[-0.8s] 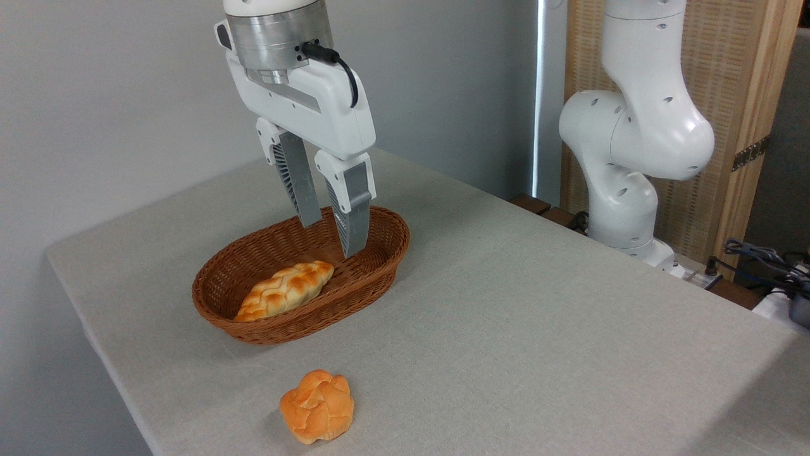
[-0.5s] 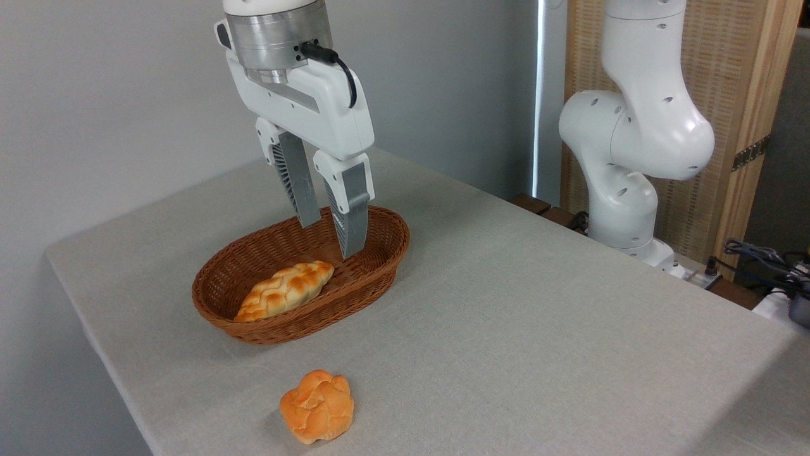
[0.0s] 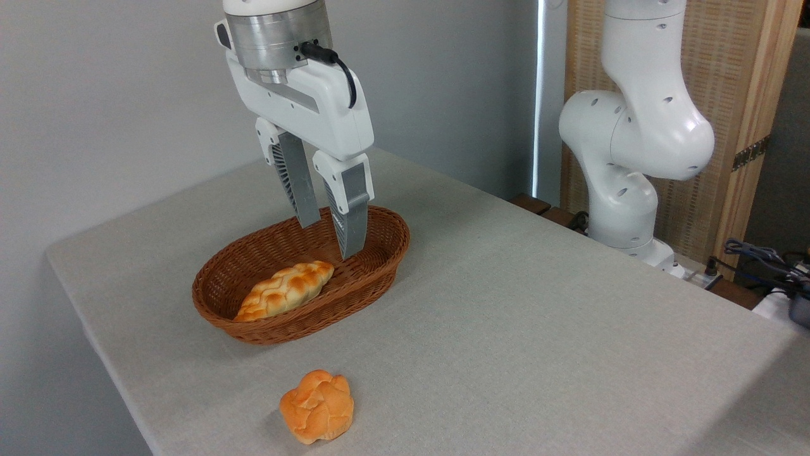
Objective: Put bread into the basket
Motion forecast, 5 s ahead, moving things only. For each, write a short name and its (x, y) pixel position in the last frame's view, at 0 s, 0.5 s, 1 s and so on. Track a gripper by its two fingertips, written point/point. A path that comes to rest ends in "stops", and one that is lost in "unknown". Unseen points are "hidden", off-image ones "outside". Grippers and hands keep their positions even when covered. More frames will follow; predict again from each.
round orange bread roll: (316, 405) (316, 405) (316, 405) (316, 405) (316, 405) (316, 408) (299, 321) (300, 254) (326, 251) (336, 244) (334, 242)
robot gripper: (309, 225)/(351, 256) (286, 280)/(328, 315) (294, 342)/(332, 380) (299, 376)/(333, 414) (302, 384)/(331, 423) (305, 391)/(322, 412) (288, 309)/(301, 322) (291, 246)/(303, 255) (305, 242)/(321, 253) (278, 232)/(308, 253) (267, 222)/(307, 251)

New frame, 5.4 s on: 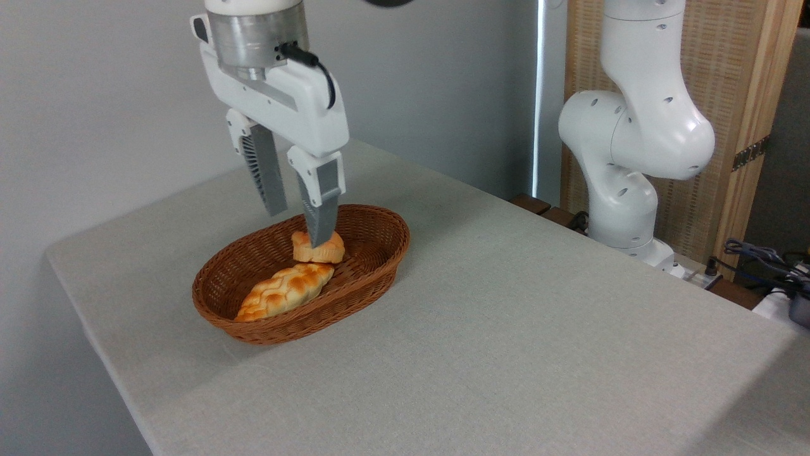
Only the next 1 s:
robot gripper: (277, 214)/(320, 246) (300, 228)/(340, 256) (300, 225)/(339, 252)

